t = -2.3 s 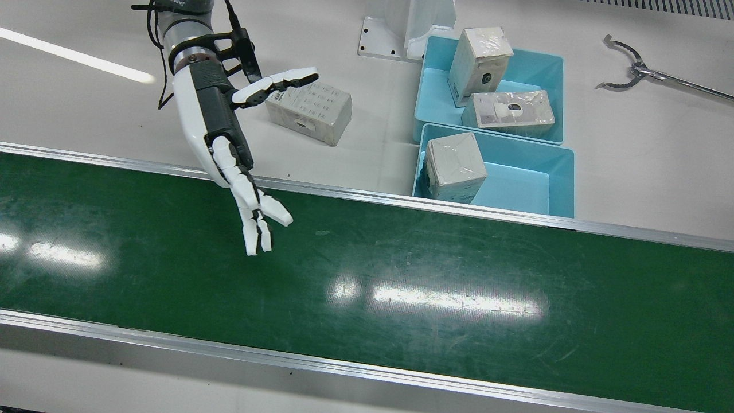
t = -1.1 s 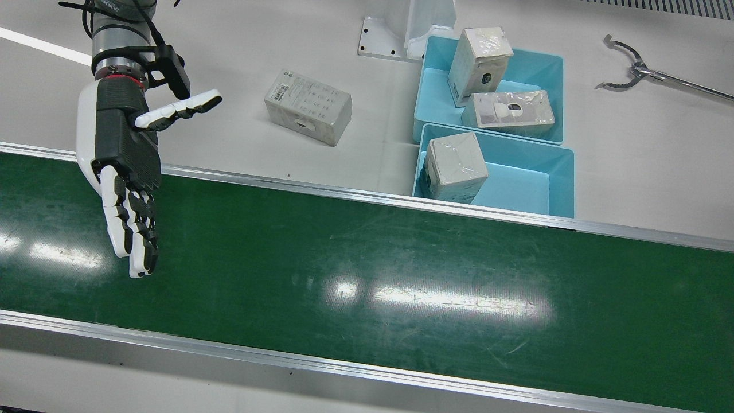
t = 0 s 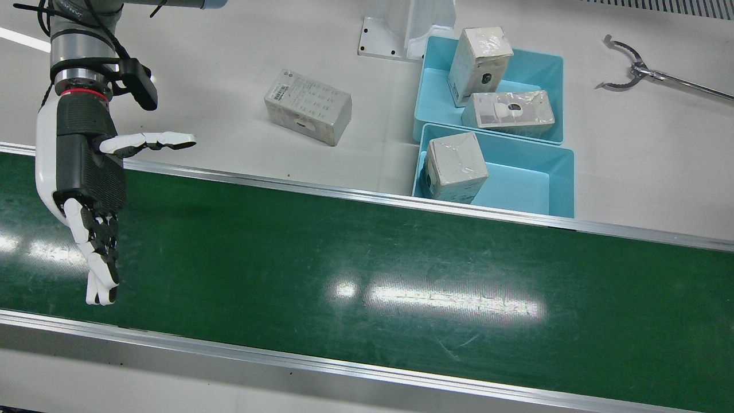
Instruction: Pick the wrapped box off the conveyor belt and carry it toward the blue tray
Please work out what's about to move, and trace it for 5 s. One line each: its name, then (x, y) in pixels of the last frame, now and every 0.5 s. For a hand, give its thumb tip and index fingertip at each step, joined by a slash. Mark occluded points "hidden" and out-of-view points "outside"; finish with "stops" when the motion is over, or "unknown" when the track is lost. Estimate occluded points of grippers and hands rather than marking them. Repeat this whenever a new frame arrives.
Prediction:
large plastic-wrapped white box: hidden hidden hidden (730, 332) (726, 330) (720, 327) (711, 322) (702, 318) (686, 314) (668, 311) (649, 308)
five-fingered robot hand: (194, 141)/(110, 299) (168, 140)/(84, 301) (143, 139)/(58, 302) (129, 141)/(45, 305) (131, 147)/(47, 310) (135, 154)/(52, 318) (147, 161)/(60, 330) (159, 169)/(68, 342) (162, 167)/(67, 342) (162, 162)/(63, 338) (161, 156)/(59, 334)

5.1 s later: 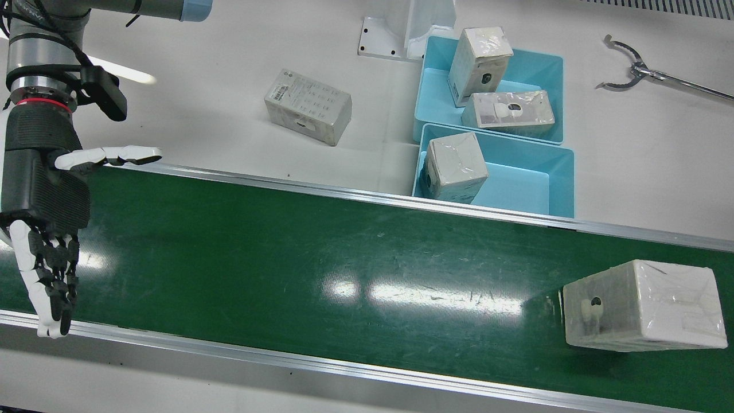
large plastic-wrapped white box: (645, 307) (620, 303) (596, 299) (572, 296) (548, 292) (523, 289) (499, 286) (474, 282) (449, 279) (425, 275) (400, 272)
five-fingered robot hand: (161, 155)/(58, 333) (163, 154)/(68, 326) (170, 155)/(80, 325) (176, 157)/(92, 323) (183, 158)/(104, 322) (190, 159)/(114, 322) (197, 160)/(125, 321) (206, 162)/(138, 320) (213, 163)/(148, 319) (217, 164)/(154, 319) (220, 165)/(159, 319)

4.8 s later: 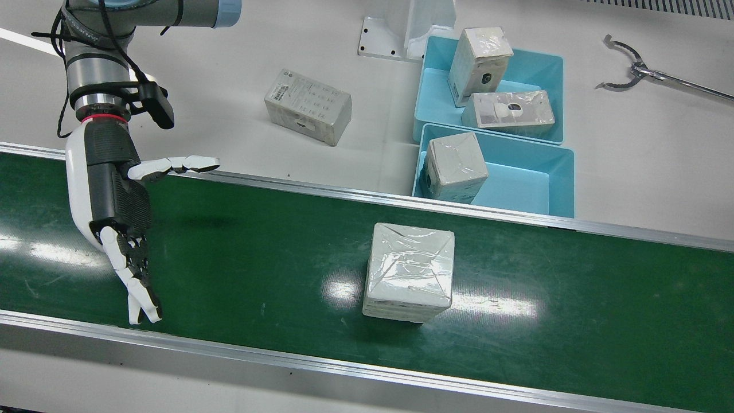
large plastic-wrapped white box: (409, 273) (382, 269) (355, 266) (329, 262) (304, 259) (279, 256) (255, 253) (252, 243) (251, 233) (262, 212) (348, 131)
five-fingered robot hand: (219, 164)/(157, 319) (223, 166)/(163, 320) (226, 168)/(170, 321) (234, 173)/(178, 325) (243, 177)/(189, 328) (253, 180)/(200, 330) (263, 184)/(212, 332) (263, 182)/(228, 311) (263, 179)/(245, 287) (271, 166)/(272, 255) (332, 93)/(360, 174)

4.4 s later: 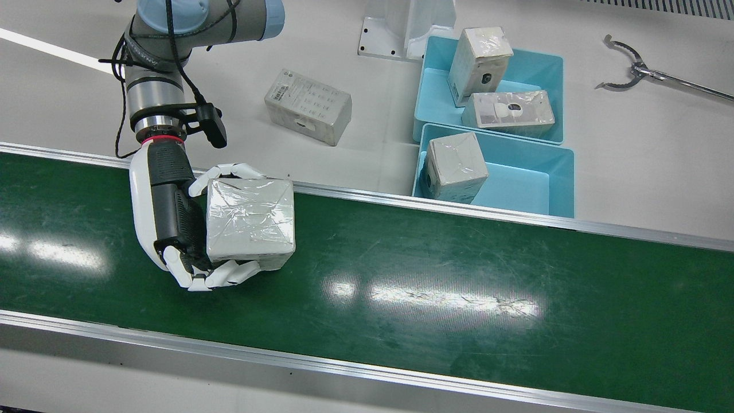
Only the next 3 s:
large plastic-wrapped white box: (250, 224) (336, 143) (423, 62) (471, 29) (498, 46) (526, 122) (552, 192)
five-fingered robot hand: (263, 177)/(259, 266) (323, 103)/(347, 185) (384, 29)/(436, 104) (425, 2)/(482, 69) (453, 1)/(497, 63) (478, 1)/(492, 69) (501, 1)/(486, 73)

